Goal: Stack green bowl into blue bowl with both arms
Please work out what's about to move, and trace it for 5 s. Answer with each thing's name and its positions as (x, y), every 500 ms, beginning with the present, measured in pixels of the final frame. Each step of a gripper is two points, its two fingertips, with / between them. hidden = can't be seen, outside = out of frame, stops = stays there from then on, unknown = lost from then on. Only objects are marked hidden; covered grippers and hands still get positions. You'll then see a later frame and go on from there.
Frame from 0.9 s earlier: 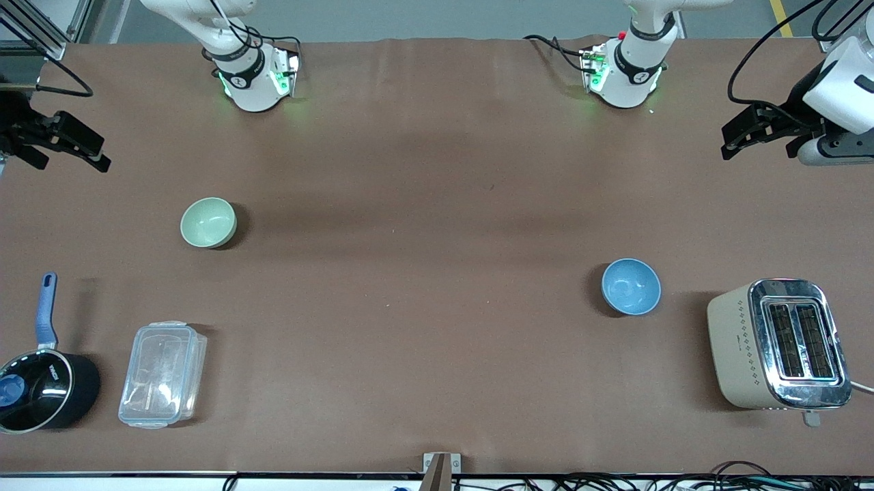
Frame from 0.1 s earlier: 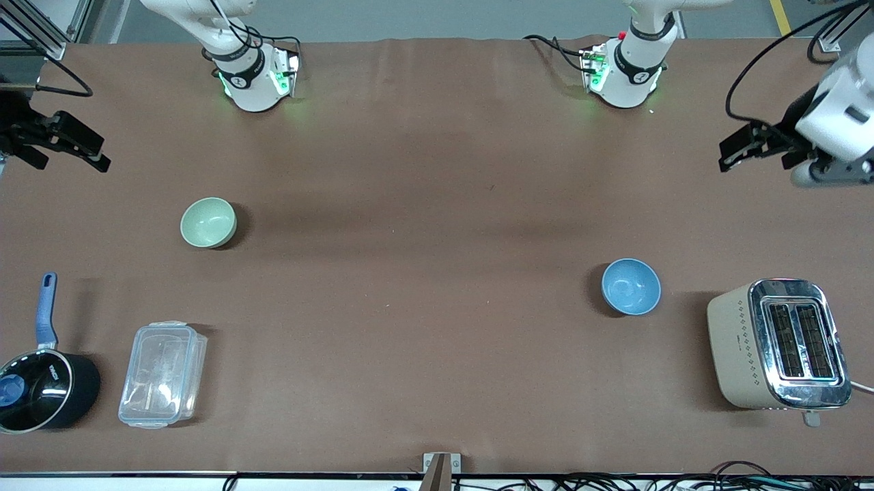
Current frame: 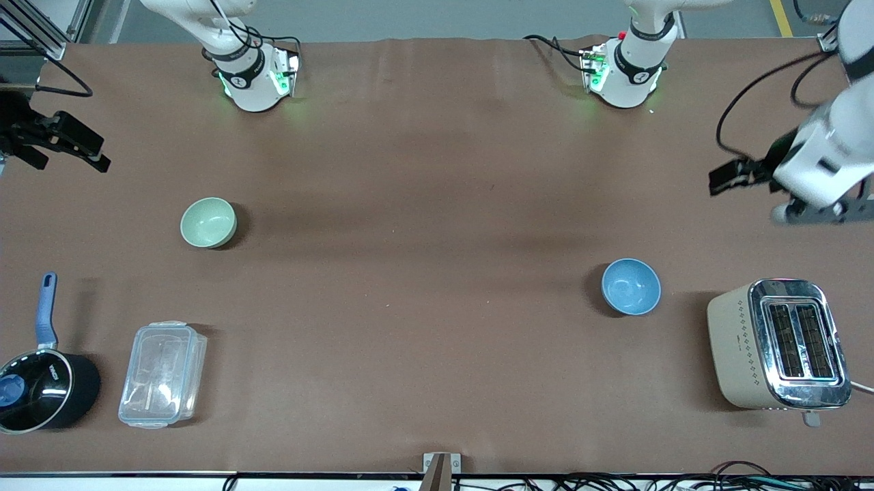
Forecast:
green bowl: (208, 222) (208, 222) (208, 222) (208, 222) (208, 222) (208, 222) (208, 222) (210, 222) (215, 222) (268, 231) (342, 229)
blue bowl: (631, 286) (631, 286) (631, 287) (630, 289) (628, 290) (551, 274) (474, 257) (415, 244) stops
robot's left gripper: (714, 189)/(769, 186) (665, 266)/(708, 263) (641, 285)/(675, 282) (640, 291)/(665, 290) (652, 294)/(654, 294) (585, 289)/(587, 289) (472, 251)/(474, 251) (439, 239)/(441, 239) (435, 257)/(458, 251) (543, 270)/(590, 259) (669, 260)/(721, 246)
robot's right gripper: (48, 164)/(105, 167) (47, 166)/(104, 169) (67, 194)/(115, 201) (106, 214)/(146, 220) (137, 224)/(169, 227) (157, 227)/(187, 230) (169, 224)/(195, 226) (185, 222)/(189, 222) (179, 219)/(181, 219) (254, 237)/(256, 237) (348, 229)/(349, 229)

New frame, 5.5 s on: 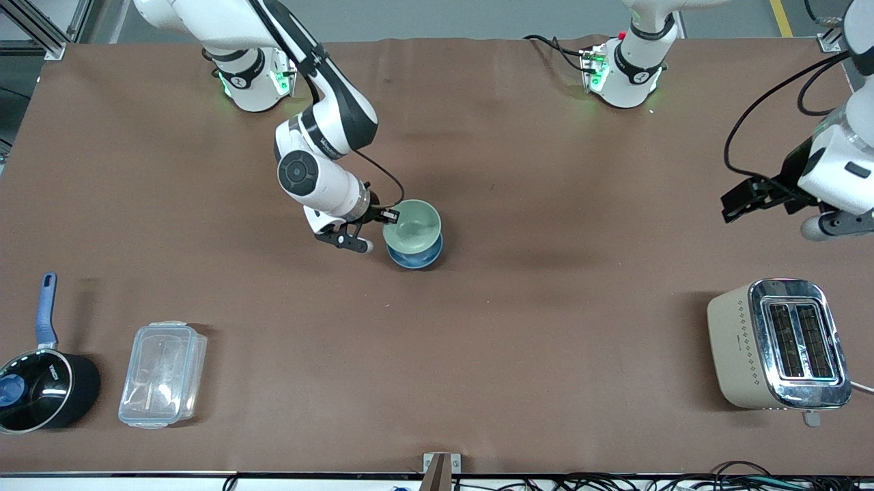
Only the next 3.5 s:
robot's left gripper: (727, 217)/(784, 209) (718, 188)/(774, 183) stops
robot's right gripper: (386, 220)/(387, 221) (381, 229)/(382, 230) (389, 228)/(390, 228) (395, 228)/(396, 228) (390, 232)/(391, 232) (387, 225)/(394, 228) (354, 237)/(382, 249) (242, 260)/(278, 268)

